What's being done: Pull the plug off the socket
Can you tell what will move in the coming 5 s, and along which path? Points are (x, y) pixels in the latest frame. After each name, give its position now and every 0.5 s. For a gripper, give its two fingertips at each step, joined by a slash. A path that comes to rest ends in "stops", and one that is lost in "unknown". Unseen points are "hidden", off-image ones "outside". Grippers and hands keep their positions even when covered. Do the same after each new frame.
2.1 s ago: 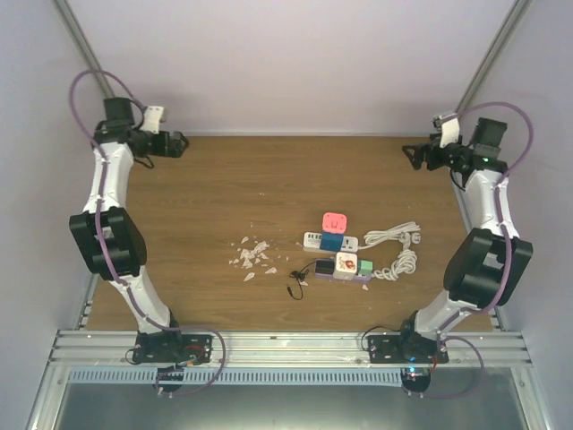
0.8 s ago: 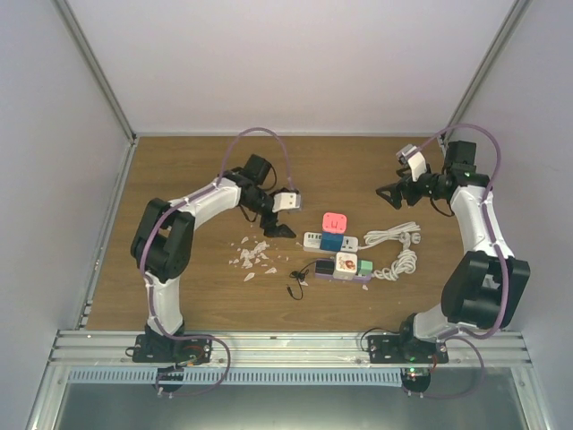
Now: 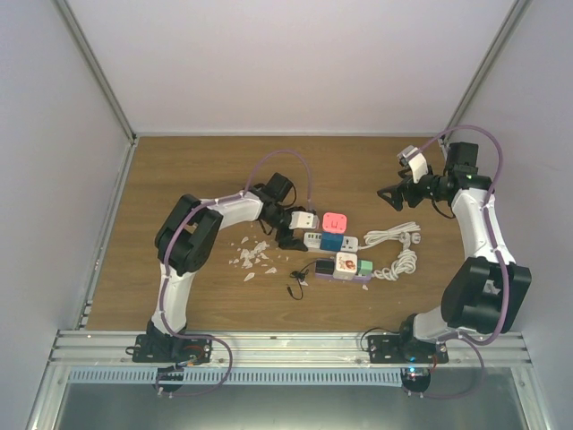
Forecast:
pink square plug: (334, 223) (328, 216) (301, 206) (272, 210) (266, 213) stops
blue cube adapter: (332, 239) (326, 232) (300, 223) (272, 227) (266, 230) stops
white power strip: (330, 243) (325, 237) (299, 228) (272, 232) (268, 235) stops
robot's left gripper: (311, 229)/(307, 251) (309, 229)/(307, 243) (279, 216)/(279, 230) (249, 227)/(249, 241) (242, 214)/(244, 241) (247, 193)/(252, 214) (255, 200)/(260, 207) (256, 205)/(261, 209) stops
robot's right gripper: (379, 193)/(399, 174) (379, 194)/(399, 174) (372, 197)/(389, 177) (356, 206)/(369, 184) (345, 214)/(354, 190) (324, 212)/(331, 186) (305, 220)/(308, 193) (296, 220)/(300, 194) (294, 220)/(298, 195) (293, 219)/(297, 194) (288, 218)/(291, 193)

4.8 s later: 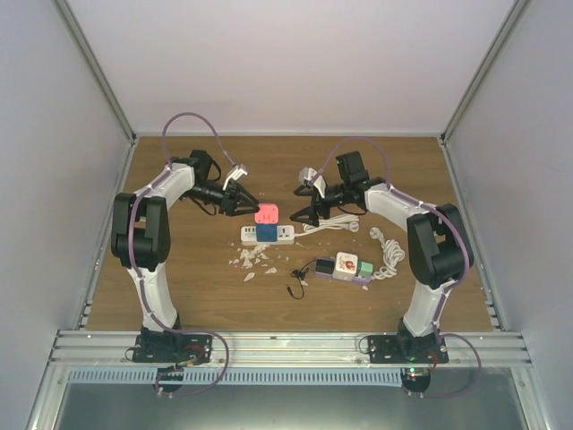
pink square plug: (266, 213) (267, 216) (267, 216) (267, 217) (267, 217) (266, 217) (266, 217) (265, 216) (265, 212) (259, 205) (257, 195)
robot's left gripper: (258, 204)/(259, 210) (261, 210)/(262, 219) (264, 210)/(264, 219) (265, 214)/(265, 222) (264, 215)/(264, 223) (264, 215)/(264, 222) (264, 215)/(264, 220) (263, 213)/(263, 218) (261, 210)/(261, 215) (255, 204)/(255, 209) (253, 193)/(253, 198)
robot's right gripper: (291, 218)/(294, 194) (282, 222)/(284, 196) (275, 230)/(276, 202) (276, 237)/(279, 210) (271, 236)/(273, 210) (270, 237)/(271, 215) (269, 235)/(269, 216) (268, 235)/(269, 216) (268, 234)/(269, 216) (268, 238)/(270, 210) (271, 217)/(275, 188)

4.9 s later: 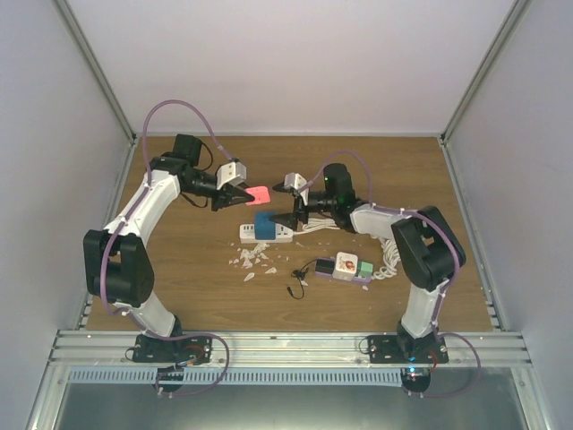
robot's left gripper: (253, 194)/(253, 198) (257, 196)/(257, 201) (262, 200)/(262, 205) (259, 196)/(259, 209) (251, 196)/(252, 207) (252, 194)/(253, 204) (250, 193)/(251, 201) (253, 196)/(254, 202) (256, 199)/(257, 201) (257, 197)/(257, 199) (257, 190)/(257, 191)
robot's right gripper: (269, 218)/(274, 189) (274, 207)/(275, 180) (271, 203)/(271, 191) (269, 197)/(269, 193) (270, 199)/(270, 196) (271, 200)/(270, 197) (271, 200)/(270, 198) (270, 197)/(270, 194) (270, 195)/(269, 193) (287, 196)/(286, 182) (284, 203)/(287, 182)

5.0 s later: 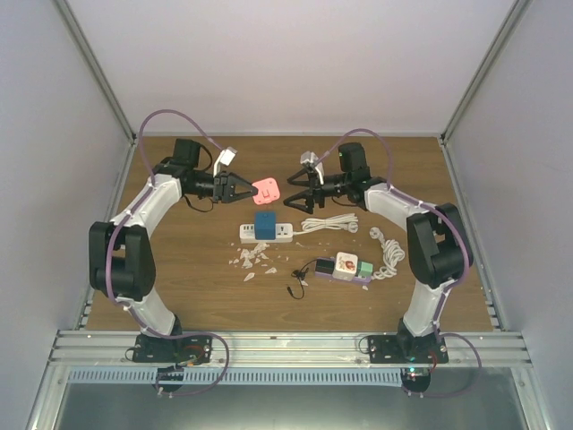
pink square plug: (266, 191) (265, 186) (265, 184) (269, 185) (270, 187) (269, 185) (232, 170) (206, 160) hidden hidden hidden
robot's left gripper: (257, 191)/(257, 192) (257, 186)/(256, 187) (257, 183)/(256, 184) (261, 186)/(261, 187) (264, 189)/(265, 191) (263, 188)/(264, 190) (224, 166)/(227, 168) (183, 162)/(186, 164) (167, 155)/(170, 159) (163, 160)/(165, 163) (161, 161)/(166, 171)
robot's right gripper: (284, 203)/(288, 182) (271, 200)/(274, 177) (269, 198)/(271, 174) (270, 193)/(274, 168) (275, 189)/(280, 166) (275, 171)/(283, 145) (282, 167)/(293, 139) (293, 154)/(312, 125) (298, 150)/(320, 123) (292, 158)/(309, 131) (290, 160)/(307, 133)

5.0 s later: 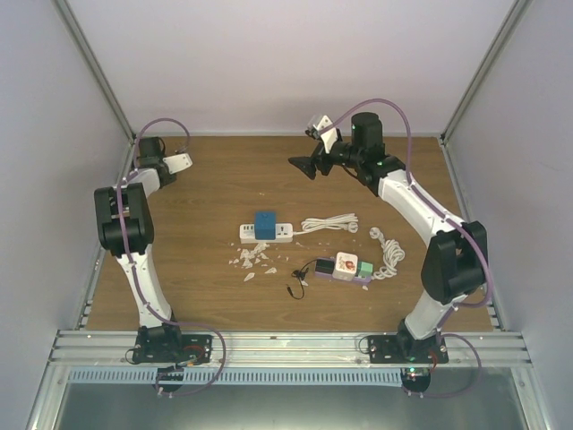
blue cube adapter: (265, 226) (265, 226) (265, 226) (265, 226) (265, 226) (265, 226) (264, 224) (265, 223) (264, 221) (260, 215) (254, 207)
robot's left gripper: (161, 162)/(167, 171) (165, 166)/(178, 187) (180, 159)/(195, 184) (226, 177)/(234, 203) (249, 194)/(253, 219) (257, 204)/(260, 229) (263, 210)/(264, 234) (268, 216)/(268, 237) (268, 215)/(268, 232) (267, 211)/(267, 228) (257, 201)/(259, 217)
robot's right gripper: (290, 160)/(306, 133) (287, 167)/(299, 138) (290, 194)/(295, 163) (291, 220)/(290, 192) (288, 231)/(285, 206) (286, 239)/(283, 217) (283, 239)/(282, 222) stops

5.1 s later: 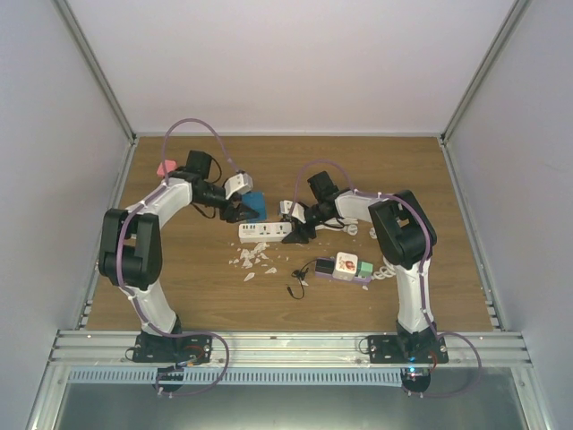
blue cube adapter: (253, 206) (228, 183) (202, 175) (189, 176) hidden hidden (190, 174) (190, 174) (190, 174) (190, 174) hidden
robot's left gripper: (255, 199)/(258, 215) (227, 174)/(233, 191) (199, 166)/(200, 186) (189, 164)/(183, 182) (189, 157)/(181, 174) (191, 162)/(182, 177) (192, 157)/(181, 177) (192, 152)/(181, 177) (177, 141)/(176, 171) (188, 153)/(195, 183) (201, 164)/(211, 192)
robot's right gripper: (283, 242)/(281, 224) (282, 245)/(280, 220) (279, 239)/(279, 214) (280, 234)/(281, 209) (283, 231)/(285, 207) (285, 228)/(288, 205) (288, 226)/(291, 203) (288, 224)/(290, 200) (294, 231)/(294, 207) (314, 234)/(312, 208) (320, 226)/(317, 208)

